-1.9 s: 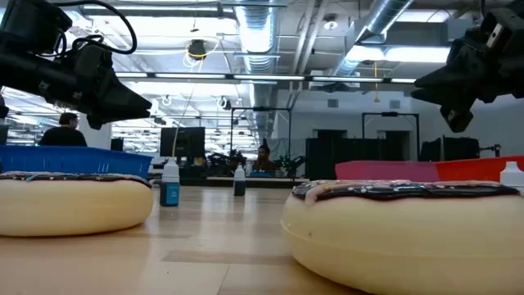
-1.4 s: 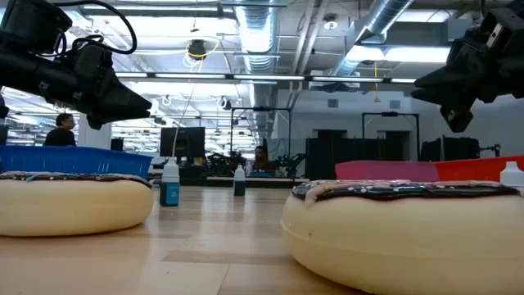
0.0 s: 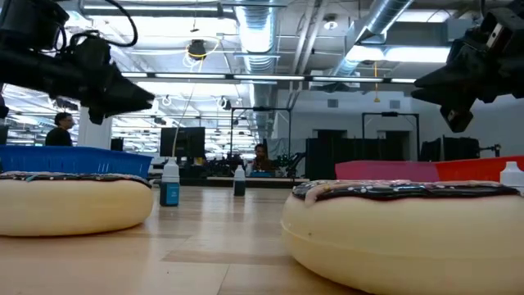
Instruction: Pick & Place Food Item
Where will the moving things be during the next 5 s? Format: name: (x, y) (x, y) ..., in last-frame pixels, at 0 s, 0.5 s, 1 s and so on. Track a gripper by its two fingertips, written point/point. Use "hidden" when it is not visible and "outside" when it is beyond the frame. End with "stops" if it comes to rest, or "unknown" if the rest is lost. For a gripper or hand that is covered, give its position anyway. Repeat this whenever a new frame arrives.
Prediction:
robot's left gripper: (152, 106)/(154, 99) (155, 101)/(158, 85) (164, 83)/(165, 65) outside outside (170, 54)/(169, 56) (152, 76)/(143, 75) (185, 134)/(177, 136) (168, 164)/(157, 166) (149, 183)/(136, 183) (156, 182)/(144, 184)
robot's right gripper: (414, 87)/(411, 96) (414, 87)/(411, 96) (408, 64)/(405, 74) (423, 1)/(417, 13) (417, 8)/(412, 19) (417, 8)/(412, 19) (416, 10)/(412, 21) (416, 13)/(412, 23) (417, 11)/(412, 22) (415, 13)/(411, 24) (415, 15)/(411, 26)

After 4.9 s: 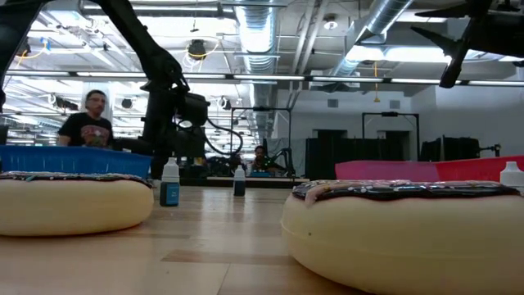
red dropper bottle: hidden hidden hidden hidden (158, 174) (156, 143) (133, 95) (131, 126) hidden hidden hidden
robot's left gripper: (154, 182)/(142, 184) (161, 182)/(149, 185) (160, 183)/(154, 185) (161, 184)/(159, 185) (170, 184)/(168, 184) (177, 143)/(176, 142) (142, 97)/(140, 95) (141, 129)/(139, 128) (124, 162)/(121, 163) (128, 163)/(124, 165) (127, 128)/(124, 125)
robot's right gripper: (415, 15)/(411, 26) (414, 16)/(410, 27) (413, 18)/(409, 29) (413, 18)/(409, 29) (414, 17)/(410, 27) (417, 10)/(413, 21) (421, 4)/(416, 15) outside/(422, 5) outside/(423, 4) outside/(422, 5) outside/(420, 7)

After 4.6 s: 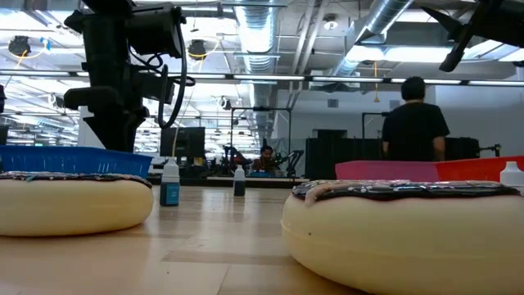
robot's left gripper: (129, 163)/(124, 164) (123, 116)/(120, 109) outside outside outside outside outside outside outside (82, 104)/(68, 103) (129, 139)/(127, 139)
robot's right gripper: outside/(422, 5) outside/(420, 8) outside/(420, 8) outside/(421, 7) outside/(421, 7) (423, 1)/(418, 12) (420, 5)/(415, 16) (420, 6)/(415, 17) stops

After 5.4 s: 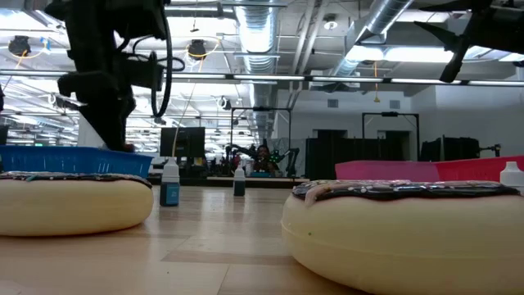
blue-label dropper bottle: (170, 184) (170, 184) (170, 184) (170, 184) (170, 184) (170, 184) (170, 184) (168, 166) (163, 122) (115, 142) hidden
robot's left gripper: (122, 153)/(120, 154) (118, 161)/(115, 161) (130, 116)/(103, 108) (174, 131)/(141, 127) (190, 161)/(165, 162) (187, 166)/(164, 167) (187, 176)/(165, 177) (177, 177)/(171, 177) (184, 121)/(182, 120) (109, 130)/(109, 130) (106, 159)/(107, 159)

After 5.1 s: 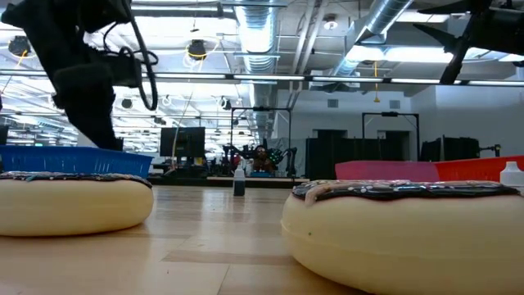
dark dropper bottle: (239, 181) (239, 181) (239, 181) (239, 181) (239, 181) (243, 163) (207, 134) (153, 125) (125, 139) hidden hidden
robot's left gripper: (114, 154)/(115, 153) (180, 108)/(180, 103) (234, 145)/(233, 145) (242, 164)/(242, 164) (243, 174)/(243, 174) (244, 174)/(245, 173) (214, 126)/(214, 125) (150, 118)/(151, 117) (130, 145)/(133, 144) (125, 158)/(133, 156) (152, 134)/(159, 128)
robot's right gripper: (417, 12)/(413, 22) (415, 16)/(411, 26) (415, 17)/(411, 27) (415, 17)/(411, 27) (415, 17)/(411, 28) (415, 17)/(411, 28) (415, 17)/(411, 28) (414, 18)/(411, 28) (413, 21)/(410, 31) (413, 21)/(410, 31) outside/(415, 10)

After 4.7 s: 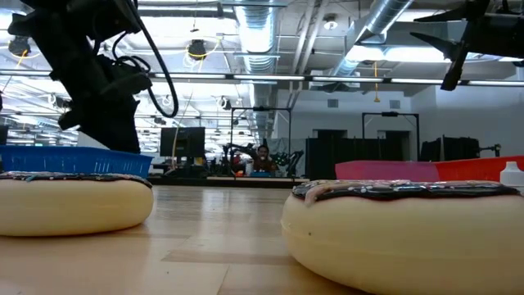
robot's left gripper: (130, 156)/(138, 153) (175, 95)/(180, 85) (194, 70)/(198, 60) (194, 69)/(198, 59) (197, 64)/(199, 53) stops
robot's right gripper: (413, 21)/(410, 31) outside (435, 74)/(436, 83) (463, 95)/(461, 106) (481, 124)/(466, 145) (478, 178)/(472, 190) (504, 174)/(493, 189) outside/(520, 191) (522, 183)/(512, 192) outside/(516, 191) outside/(521, 188)

